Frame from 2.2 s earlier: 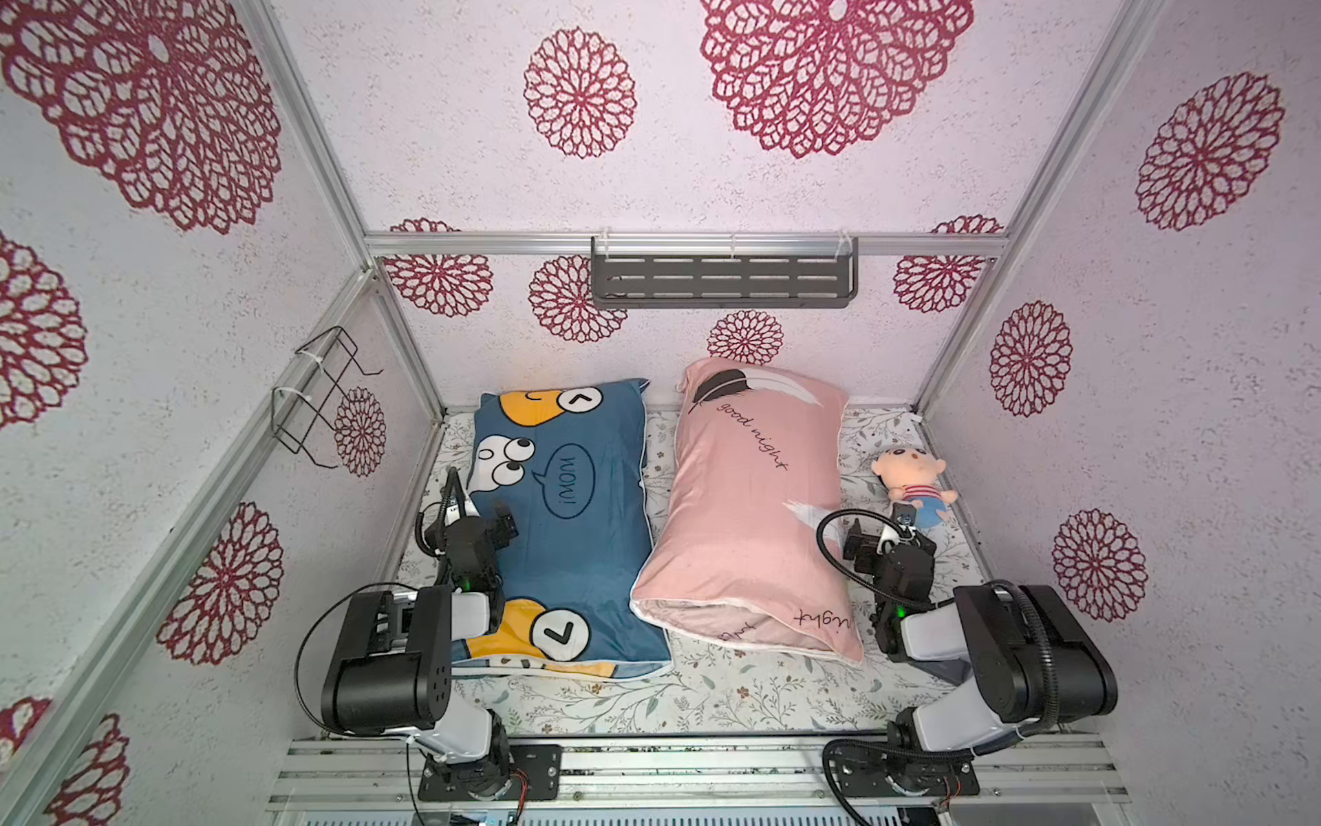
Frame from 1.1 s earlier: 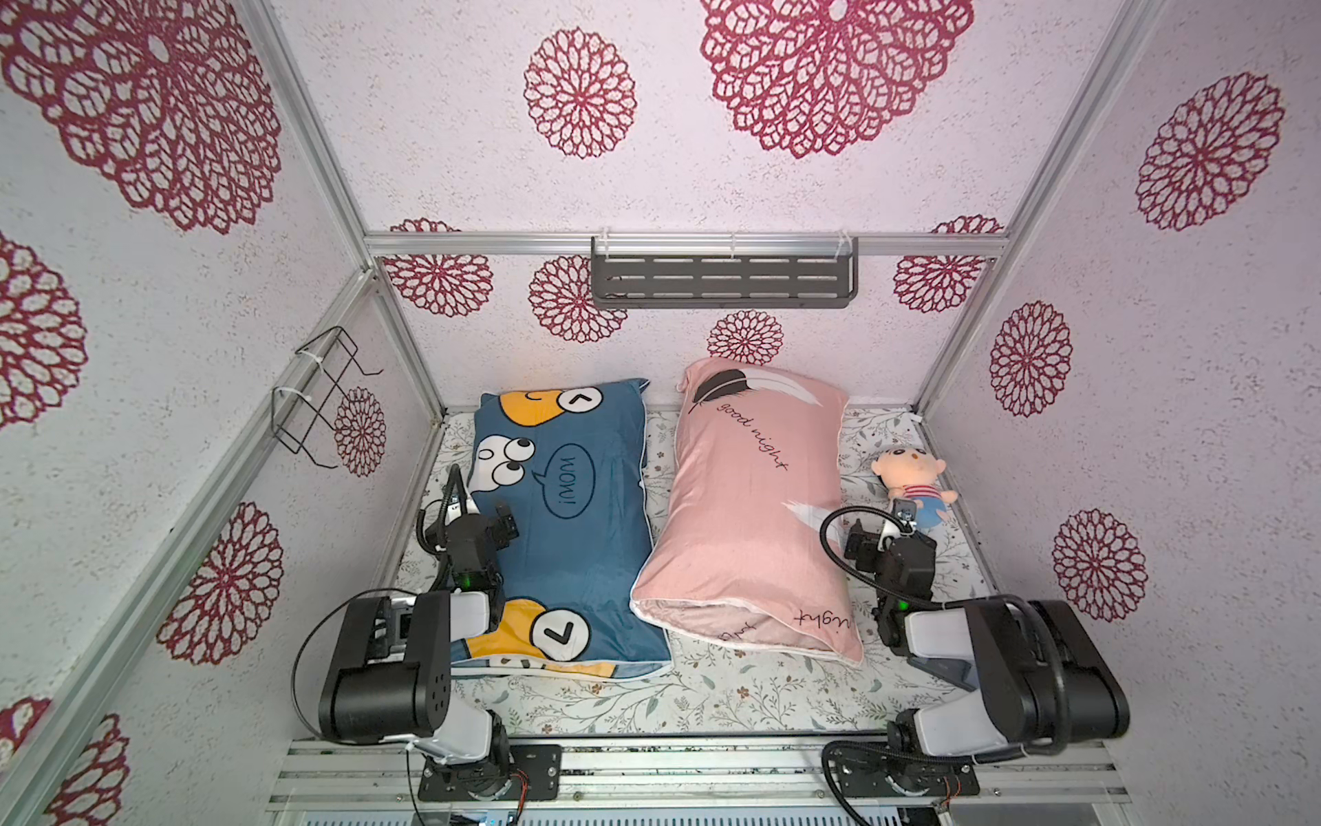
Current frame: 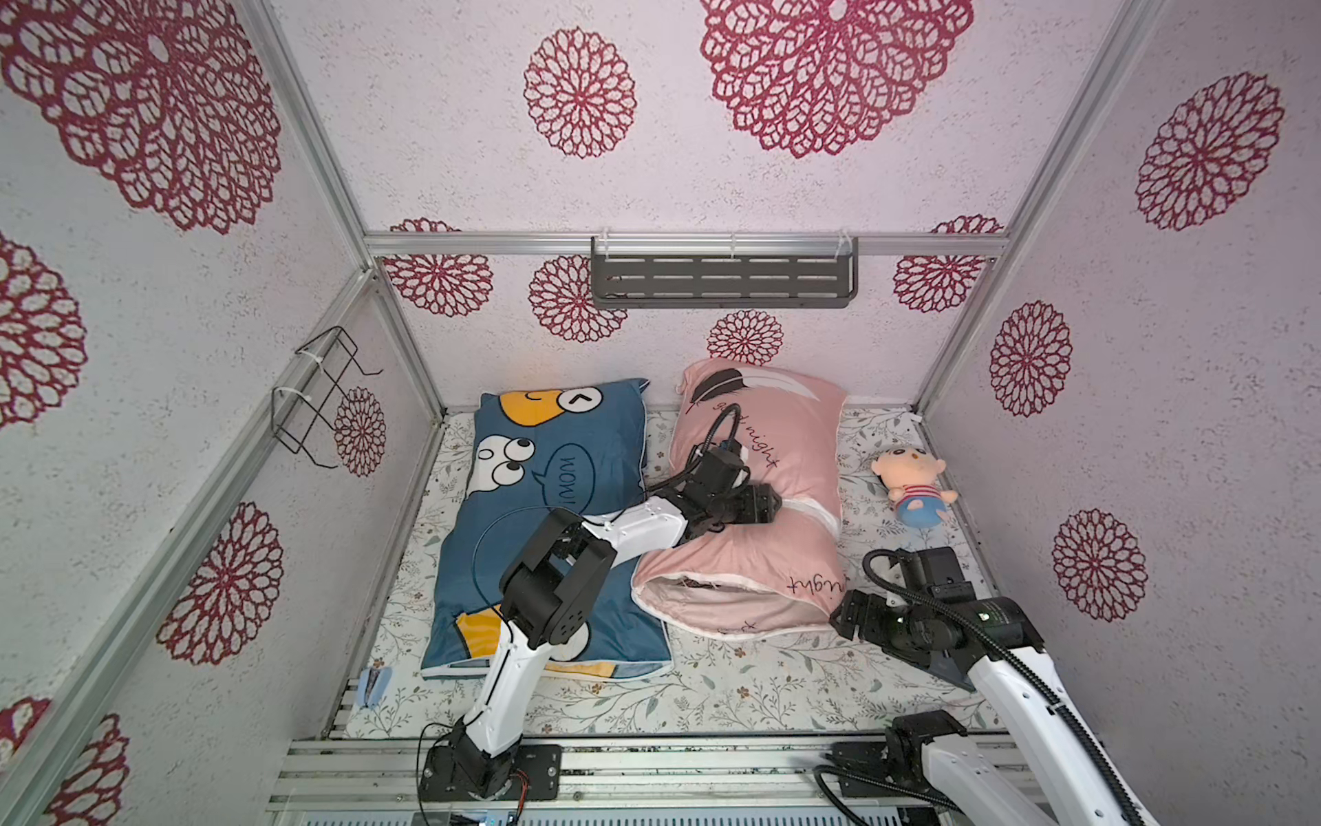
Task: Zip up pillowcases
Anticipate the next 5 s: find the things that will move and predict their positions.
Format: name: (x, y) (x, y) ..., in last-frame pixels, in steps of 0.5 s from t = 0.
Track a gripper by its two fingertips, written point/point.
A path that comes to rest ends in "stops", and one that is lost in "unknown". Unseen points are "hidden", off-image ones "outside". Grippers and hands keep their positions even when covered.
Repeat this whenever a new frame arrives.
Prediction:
robot's left gripper: (740, 501)/(776, 499) (722, 489)/(754, 481) (722, 488)/(754, 478) (721, 487)/(753, 476) (721, 487)/(752, 476) (722, 487)/(753, 475) (717, 485)/(752, 473) (690, 452)/(725, 447) (786, 552)/(797, 538) (802, 555)/(810, 541) (806, 554)/(813, 542)
robot's right gripper: (831, 621)/(880, 642) (824, 583)/(851, 610) (823, 580)/(839, 598) (828, 598)/(841, 612) (826, 589)/(835, 599) (826, 596)/(833, 602) (831, 598)/(832, 599) (842, 575)/(844, 575) (822, 556)/(823, 557) (814, 547)/(815, 548) (811, 549)/(812, 550)

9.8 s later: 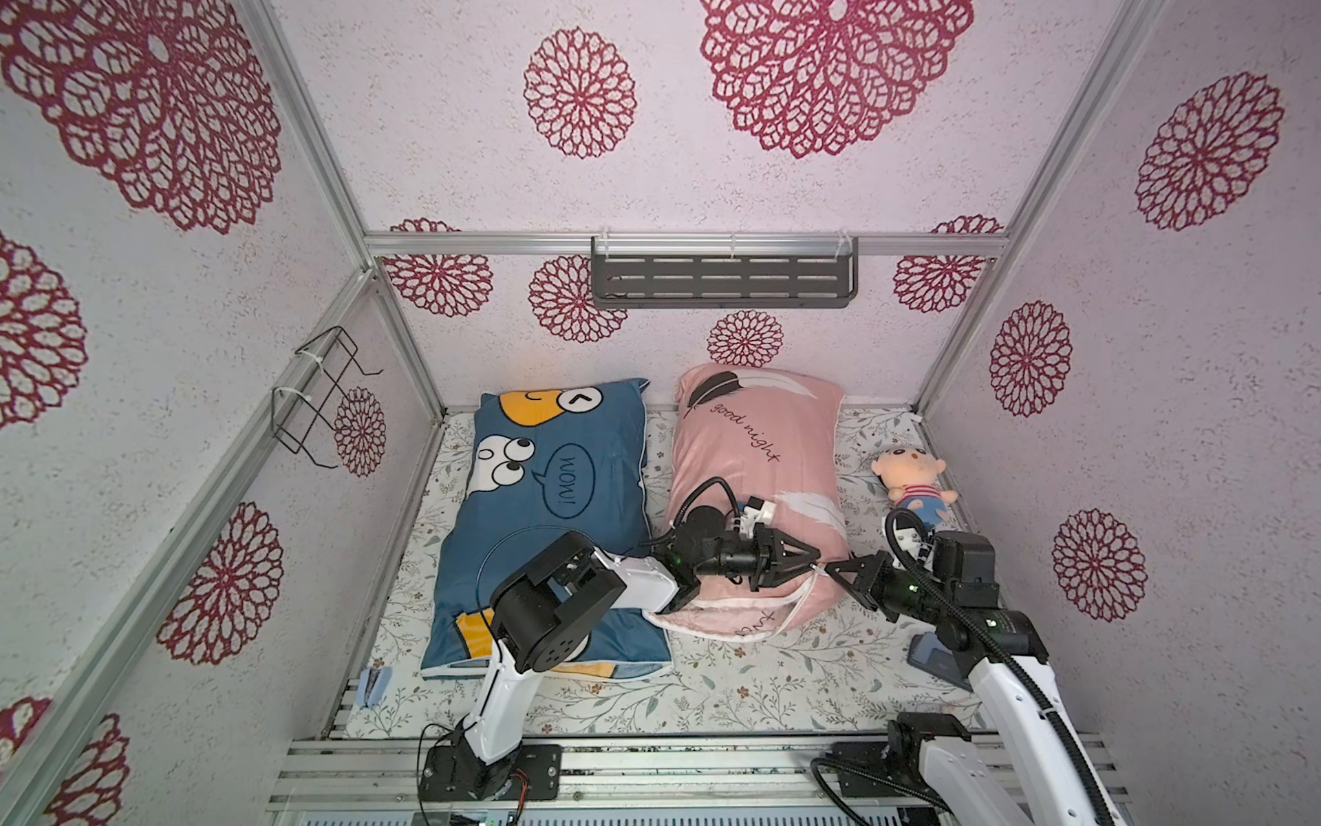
robot's left gripper: (816, 564)/(820, 555) (817, 567)/(820, 558) (818, 566)/(820, 560) (818, 569)/(821, 563) (819, 569)/(821, 565) (820, 568)/(820, 567) (818, 576)/(819, 576) (792, 594)/(792, 594) (751, 602)/(752, 602) (736, 603)/(737, 603) (703, 610)/(704, 610)
robot's right gripper: (827, 568)/(828, 569) (828, 567)/(829, 568) (829, 567)/(829, 568) (830, 566)/(830, 567) (830, 566)/(831, 567) (831, 567)/(832, 567) (841, 566)/(842, 567) (848, 559)/(849, 560) (854, 555)/(855, 556) (860, 548)/(861, 549) (877, 513)/(879, 514)

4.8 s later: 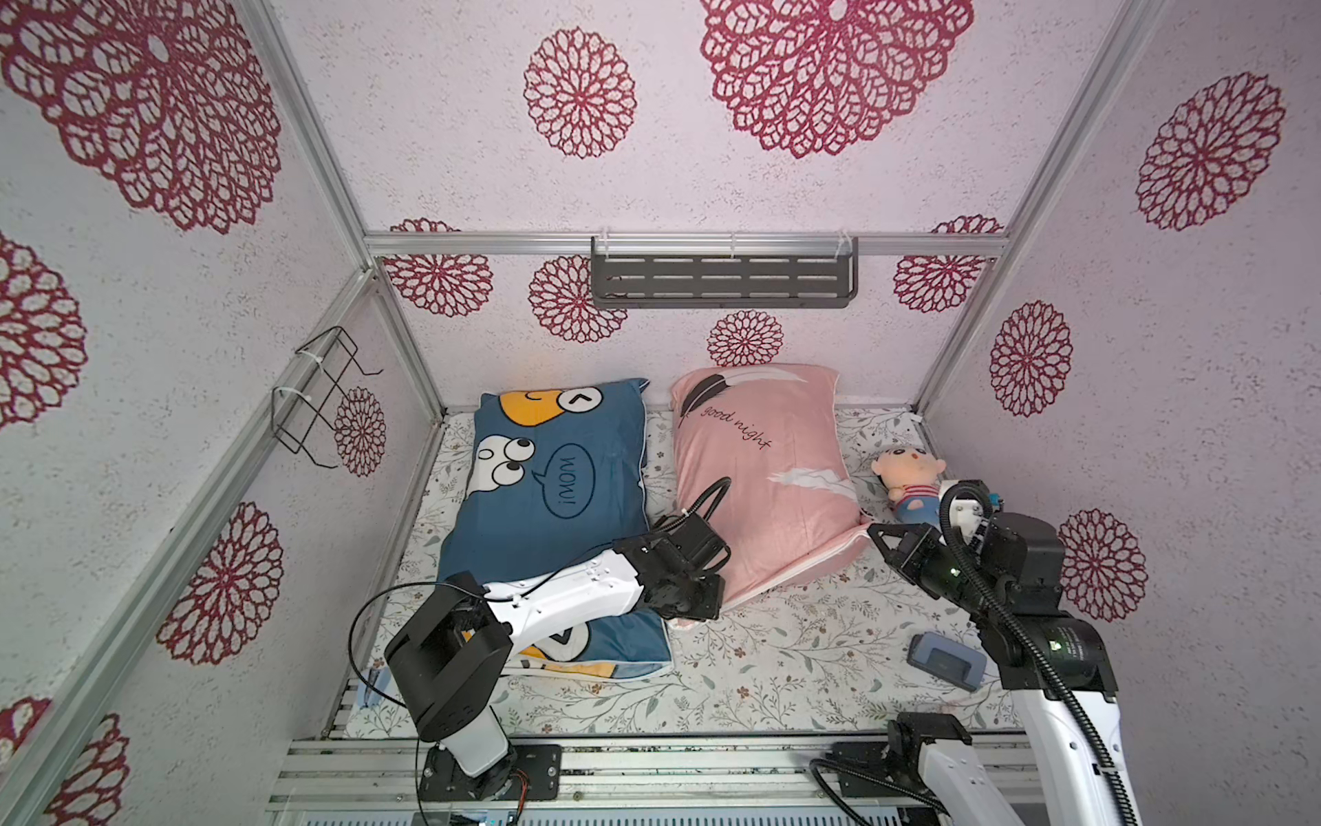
pink pillow: (760, 483) (768, 477) (772, 491) (784, 502) (784, 502) (802, 489) (815, 487) stops
blue cartoon pillow: (553, 533) (553, 533) (553, 533) (553, 533) (555, 533) (587, 520) (624, 508) stops
robot's left gripper: (712, 608)/(713, 608) (689, 624)/(690, 624) (681, 612)/(710, 617) (569, 577)/(613, 568) (454, 600)/(495, 567) (522, 593)/(559, 567) (635, 574)/(683, 557) (587, 666)/(622, 643) (617, 650)/(631, 637) (621, 652)/(630, 642) (632, 636)/(633, 635)
robot's right gripper: (872, 528)/(873, 529) (889, 492)/(890, 493) (885, 514)/(905, 526) (861, 511)/(911, 528) (698, 576)/(732, 571) (732, 557)/(761, 560) (777, 549)/(804, 556) (772, 557)/(798, 563) (772, 557)/(797, 563) (773, 558)/(798, 564) (719, 586)/(736, 587)

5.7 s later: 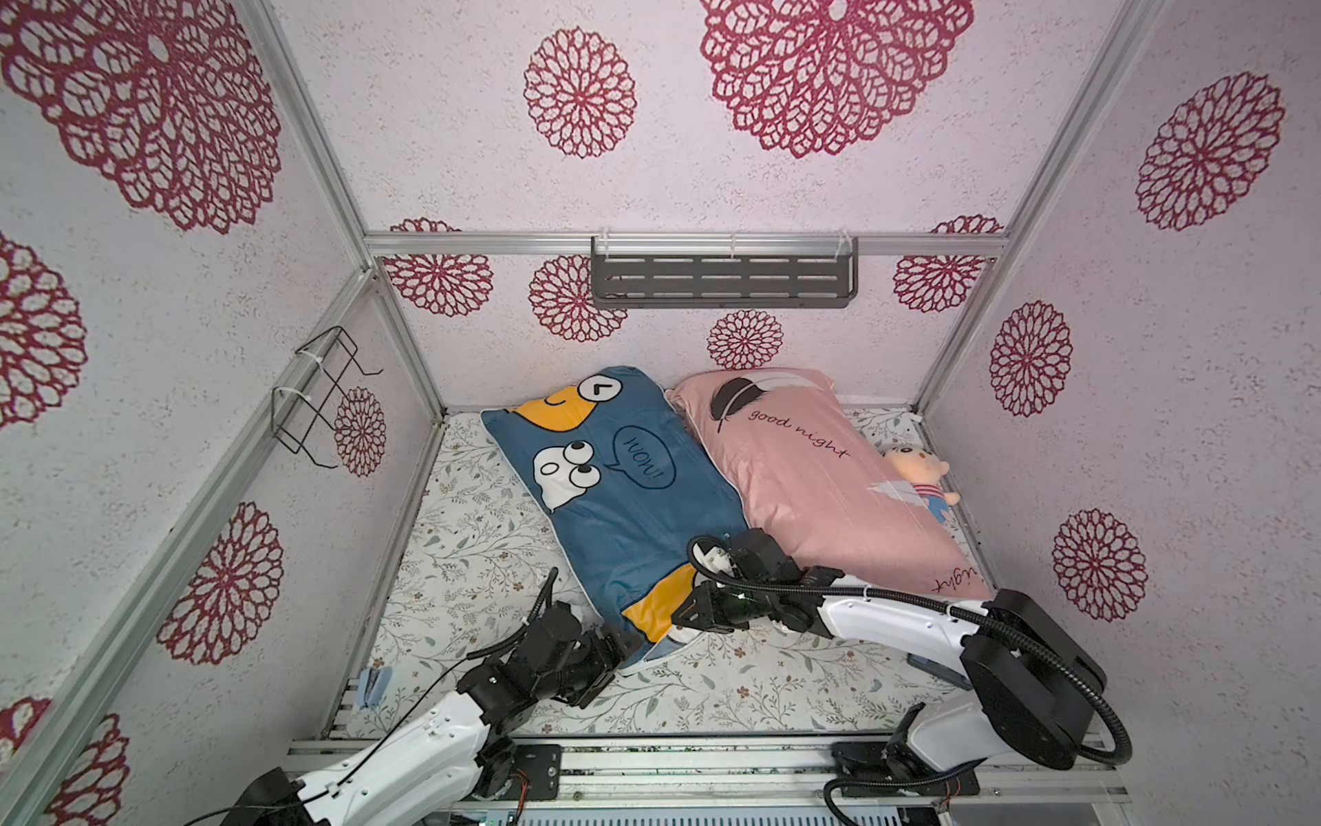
robot's left gripper: (614, 676)/(642, 645) (622, 677)/(635, 661) (620, 670)/(637, 652) (630, 660)/(632, 658) stops
robot's right gripper: (672, 619)/(681, 620) (677, 611)/(685, 613) (668, 628)/(675, 630) (662, 651)/(669, 652) (652, 656)/(658, 656) (647, 648)/(655, 649) stops

